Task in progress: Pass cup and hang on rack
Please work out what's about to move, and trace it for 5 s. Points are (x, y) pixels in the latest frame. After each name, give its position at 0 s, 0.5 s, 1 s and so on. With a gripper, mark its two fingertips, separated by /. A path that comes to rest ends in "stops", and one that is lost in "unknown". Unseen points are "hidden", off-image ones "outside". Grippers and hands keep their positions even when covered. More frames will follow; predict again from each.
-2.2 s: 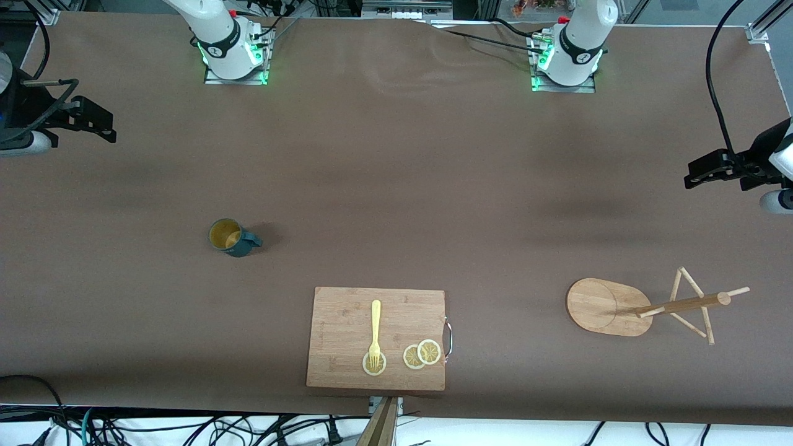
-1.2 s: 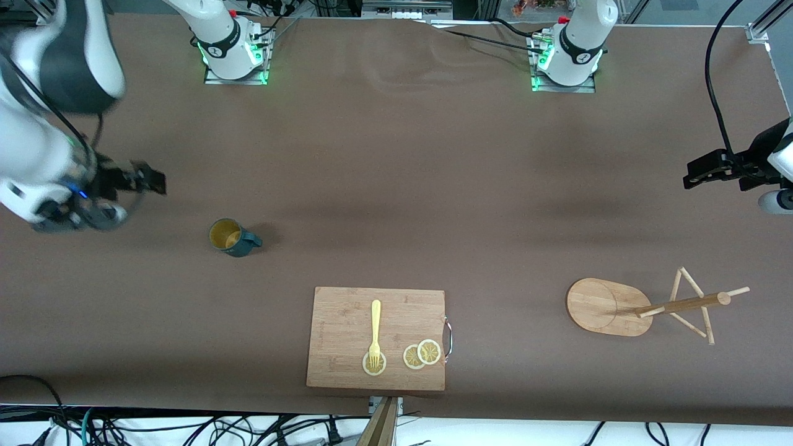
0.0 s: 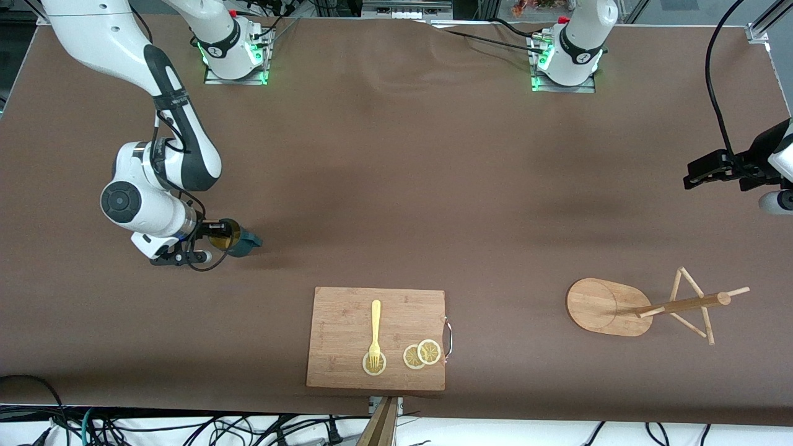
teal mug with yellow interior: (234, 238) (300, 216) (366, 193) (432, 171) (436, 174) (433, 181) stops
robot's left gripper: (686, 184)/(738, 185) (686, 184)/(737, 185) (686, 184)/(737, 185) (686, 184)/(737, 185) (686, 184)/(737, 185) (682, 187)/(732, 188) (679, 187)/(729, 189) (678, 187)/(729, 189) (661, 181)/(711, 186) (602, 173)/(649, 185) (529, 148)/(560, 179)
robot's right gripper: (200, 235)/(226, 233) (238, 231)/(240, 230) (321, 210)/(322, 210) (416, 171)/(418, 171) (419, 175)/(421, 175) (418, 181)/(419, 181) (406, 185)/(420, 188) (335, 201)/(372, 213) (198, 203)/(243, 207) (96, 157)/(144, 158) (83, 131)/(133, 131)

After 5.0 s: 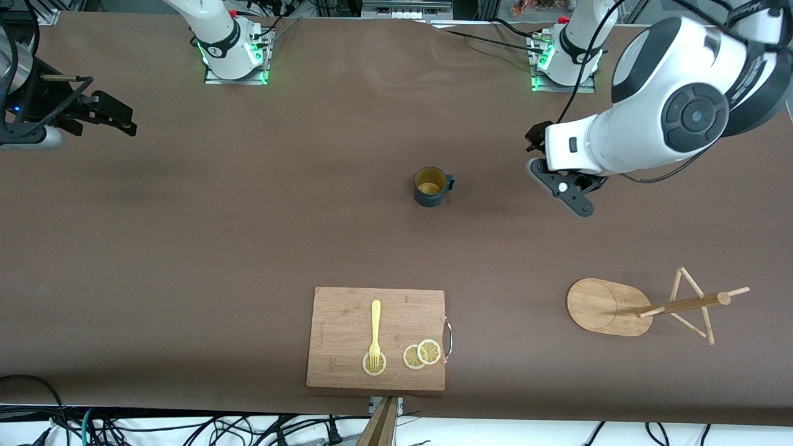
teal mug with yellow interior: (431, 186) (431, 186) (431, 186) (431, 186) (431, 186) (431, 186) (431, 186) (431, 186) (432, 187) (435, 192) (449, 199)
robot's left gripper: (532, 147)/(564, 177) (512, 174)/(528, 210) (499, 189)/(508, 224) (481, 181)/(486, 214) (471, 180)/(477, 211) (454, 174)/(463, 204) (447, 167)/(457, 197) (443, 164)/(452, 194) (438, 171)/(444, 187) (443, 182)/(445, 188) (447, 185)/(450, 191)
robot's right gripper: (83, 131)/(132, 132) (78, 136)/(127, 137) (93, 146)/(143, 145) stops

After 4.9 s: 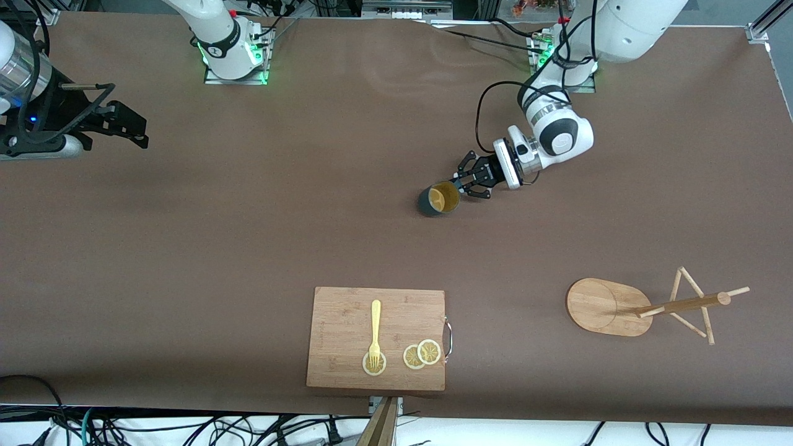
teal mug with yellow interior: (440, 198) (484, 201) (528, 203) (582, 201) (629, 215) (655, 239) (669, 262) (680, 274) stops
robot's left gripper: (445, 185)/(448, 192) (475, 182)/(477, 190) (536, 179)/(536, 186) (602, 173)/(598, 178) (643, 187)/(636, 190) (675, 215)/(667, 217) (685, 241)/(676, 242) (694, 252)/(685, 254) (691, 254)/(682, 255) (703, 248)/(668, 255) (699, 220)/(659, 228)
robot's right gripper: (92, 145)/(143, 144) (85, 145)/(137, 145) (82, 146)/(135, 146) (86, 150)/(139, 150) (86, 156)/(140, 156) (95, 160)/(151, 159) (89, 160)/(145, 160) (79, 159)/(128, 161) (84, 155)/(133, 156) (78, 156)/(126, 158) (70, 168)/(121, 169)

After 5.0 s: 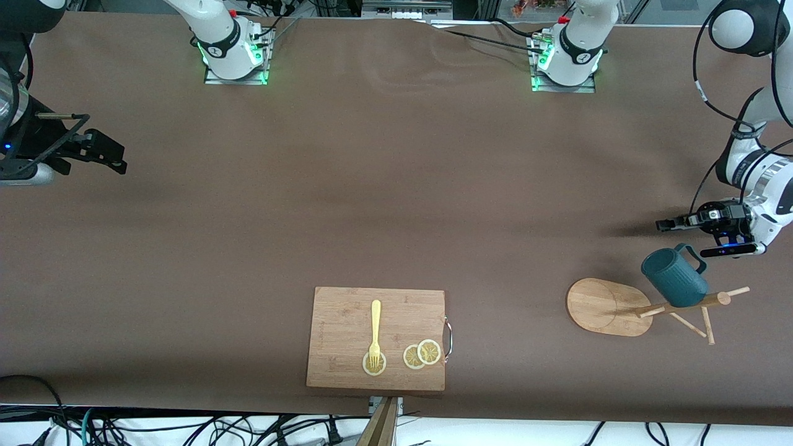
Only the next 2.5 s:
robot's left gripper: (697, 217)/(659, 225) (689, 181)/(658, 189) (703, 155)/(689, 167) (669, 156)/(683, 167) (669, 170)/(710, 184) (711, 156)/(763, 163)

